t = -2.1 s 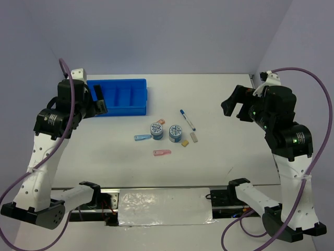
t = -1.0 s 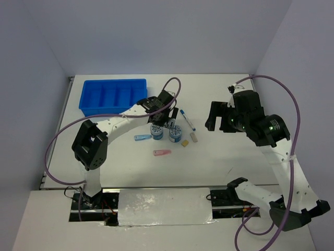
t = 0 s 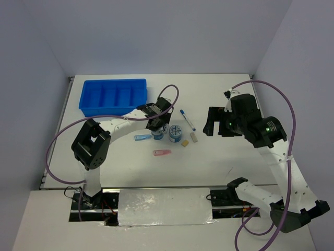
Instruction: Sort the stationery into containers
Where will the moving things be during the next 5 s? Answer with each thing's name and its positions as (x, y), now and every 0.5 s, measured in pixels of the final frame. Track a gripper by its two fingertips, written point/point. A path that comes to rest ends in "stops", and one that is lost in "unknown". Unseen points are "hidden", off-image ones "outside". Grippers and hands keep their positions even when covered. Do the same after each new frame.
blue jar with patterned lid: (158, 131) (153, 117) (138, 79) (135, 87) (136, 90) (136, 92) (136, 92) (136, 92) hidden (137, 91) (137, 91)
blue jar with patterned lid: (175, 133) (175, 133) (175, 133) (175, 133) (175, 133) (176, 134) (163, 121) (139, 97) (135, 99) stops
robot's left gripper: (151, 128)/(163, 131) (151, 113)/(164, 115) (130, 79)/(142, 78) (127, 82)/(139, 81) (128, 84)/(143, 83) (110, 85)/(128, 81) (100, 105)/(119, 103) (91, 104)/(111, 101) (91, 115)/(111, 113) (93, 116)/(113, 114) (120, 129)/(137, 132)
robot's right gripper: (204, 130)/(224, 130) (205, 128)/(224, 128) (204, 129)/(223, 128) (200, 130)/(219, 128) (175, 129)/(192, 125) (169, 133)/(185, 128) (168, 133)/(180, 129) (133, 95)/(145, 93) (131, 98)/(142, 96) (133, 98)/(148, 95) (152, 81)/(168, 81)

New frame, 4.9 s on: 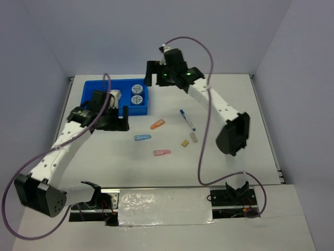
blue mini highlighter: (142, 138) (142, 138) (142, 138) (139, 140) (130, 108) (126, 93) (125, 100) stops
orange mini highlighter: (158, 124) (158, 124) (158, 124) (158, 124) (158, 124) (158, 124) (158, 124) (158, 124) (158, 124) (156, 122) (143, 90)
robot's left gripper: (111, 127)/(129, 128) (136, 133)/(150, 140) (138, 133)/(149, 138) (139, 137)/(143, 139) (130, 109)/(135, 109) (123, 91)/(128, 90) (117, 93)/(132, 90) (152, 127)/(165, 134) (154, 117)/(166, 124) (157, 123)/(160, 124) (139, 82)/(143, 82)
robot's right gripper: (144, 82)/(161, 82) (177, 125)/(194, 122) (182, 123)/(199, 118) (182, 119)/(199, 114) (183, 115)/(200, 110) (181, 118)/(198, 114) (181, 120)/(197, 116) (184, 125)/(202, 124) (188, 129)/(206, 128) (191, 129)/(209, 128) (188, 126)/(206, 124)

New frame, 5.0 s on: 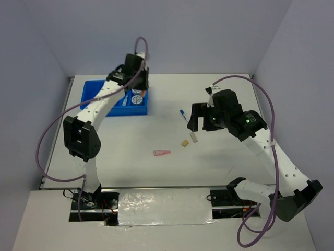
orange mini highlighter: (145, 90) (122, 88) (123, 95) (123, 95) (123, 95) (123, 95) (123, 95) (123, 94) (123, 94) hidden hidden
pink mini highlighter: (162, 153) (162, 153) (162, 153) (162, 153) (162, 153) (150, 134) (140, 120) (132, 112) (124, 104) hidden hidden
grey rectangular eraser: (194, 137) (194, 137) (194, 137) (194, 137) (194, 137) (194, 137) (194, 137) (194, 137) (194, 137) (189, 134) (181, 129)
robot's left gripper: (143, 86)/(147, 87) (120, 86)/(124, 85) (119, 92)/(134, 90) (161, 139)/(170, 152) (158, 146)/(167, 159) (160, 147)/(162, 150) (131, 84)/(135, 84) (119, 92)/(124, 91) (114, 90)/(130, 87) (112, 115)/(129, 112) (114, 119)/(130, 117)
robot's right gripper: (188, 126)/(206, 124) (184, 128)/(201, 126) (183, 129)/(200, 129) (196, 114)/(214, 117) (199, 118)/(217, 119) (201, 120)/(219, 121) (197, 122)/(216, 123) (196, 123)/(215, 123) (187, 131)/(200, 130) (188, 138)/(197, 137) (192, 140)/(198, 139)

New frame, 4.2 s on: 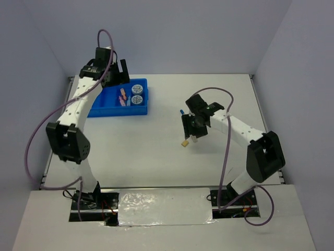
grey rectangular eraser: (194, 137) (186, 132) (179, 127) (171, 122) (164, 117) (147, 110) (121, 101) (109, 97) (111, 100) hidden hidden
small yellow eraser: (185, 143) (185, 143) (185, 143) (185, 143) (185, 143) (185, 143) (185, 143) (185, 143) (185, 143) (184, 143) (175, 139)
robot's left gripper: (112, 85)/(128, 81) (113, 125)/(129, 123) (115, 117)/(131, 115) (148, 111)/(161, 107) (154, 111)/(162, 107) (159, 108)/(159, 108) (106, 89)/(106, 89) (98, 94)/(111, 91) (91, 91)/(107, 86) (97, 115)/(114, 111) (99, 116)/(117, 112)
robot's right gripper: (186, 138)/(197, 136) (190, 138)/(198, 137) (193, 139)/(196, 139) (170, 125)/(174, 124) (160, 118)/(163, 118) (154, 115)/(162, 115) (180, 115)/(195, 117) (184, 127)/(199, 128) (185, 143)/(200, 145) (180, 146)/(191, 148) (180, 142)/(187, 144)

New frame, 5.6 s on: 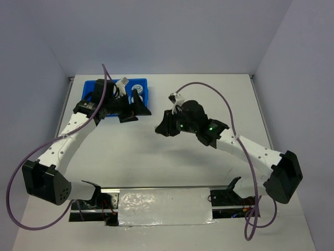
small yellow eraser: (157, 130) (157, 126) (156, 122) (156, 119) (145, 107) (115, 90) (108, 94) hidden hidden hidden hidden
white marker with blue cap: hidden hidden hidden (188, 120) (188, 120) (188, 120) (188, 120) (189, 120) (189, 120) (178, 113) (164, 105)
robot's left gripper: (138, 119)/(150, 113) (152, 117)/(161, 112) (154, 118)/(160, 114) (157, 117)/(161, 115) (158, 115)/(159, 114) (113, 87)/(115, 86) (100, 90)/(107, 88) (97, 94)/(112, 88) (99, 100)/(115, 94) (134, 105)/(148, 101) (161, 104)/(171, 99)
robot's right gripper: (156, 130)/(159, 129) (153, 124)/(156, 122) (155, 122)/(158, 120) (156, 120)/(159, 119) (152, 119)/(163, 115) (166, 120)/(181, 117) (177, 122)/(193, 119) (182, 122)/(196, 121) (189, 128)/(196, 127) (185, 131)/(188, 131) (163, 116)/(164, 116)

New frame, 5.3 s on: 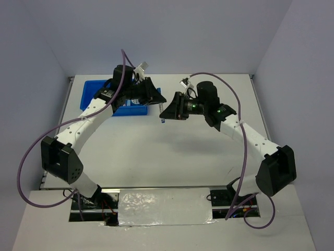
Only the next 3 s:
white marker with blue cap: (161, 106) (104, 92) (90, 97) (93, 93) (95, 95) stops
robot's left gripper: (164, 101)/(166, 100) (100, 84)/(103, 83) (85, 96)/(87, 95) (84, 82)/(89, 81) (82, 82)/(98, 78) (78, 103)/(98, 97) (70, 127)/(90, 119)
robot's right gripper: (160, 116)/(164, 117) (180, 115)/(191, 119) (182, 125)/(193, 128) (182, 128)/(193, 130) (183, 127)/(195, 129) (206, 97)/(226, 98) (222, 110)/(243, 113)

